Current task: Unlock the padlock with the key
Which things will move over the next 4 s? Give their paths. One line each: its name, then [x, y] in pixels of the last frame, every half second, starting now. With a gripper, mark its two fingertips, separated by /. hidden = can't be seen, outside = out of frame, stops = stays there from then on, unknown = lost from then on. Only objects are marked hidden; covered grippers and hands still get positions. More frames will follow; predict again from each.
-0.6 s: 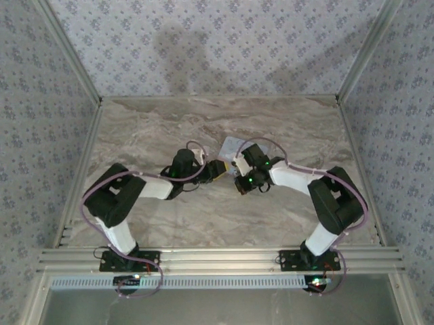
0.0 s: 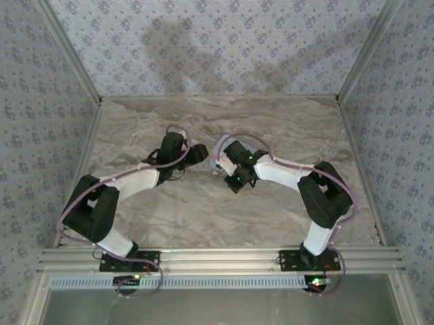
robot's left gripper: [197, 155]/[206, 151] [212, 147]/[216, 146] [214, 149]/[217, 147] [195, 150]/[208, 144] [170, 158]/[190, 151] [151, 162]/[173, 156] [120, 147]/[144, 142] [118, 160]/[141, 155] [119, 158]/[142, 154]
robot's right gripper: [232, 184]/[232, 184] [229, 181]/[229, 181] [221, 180]/[222, 180] [235, 178]/[235, 178] [279, 177]/[280, 177] [280, 177]/[287, 180] [296, 148]/[319, 156] [295, 160]/[318, 163] [294, 155]/[318, 157]

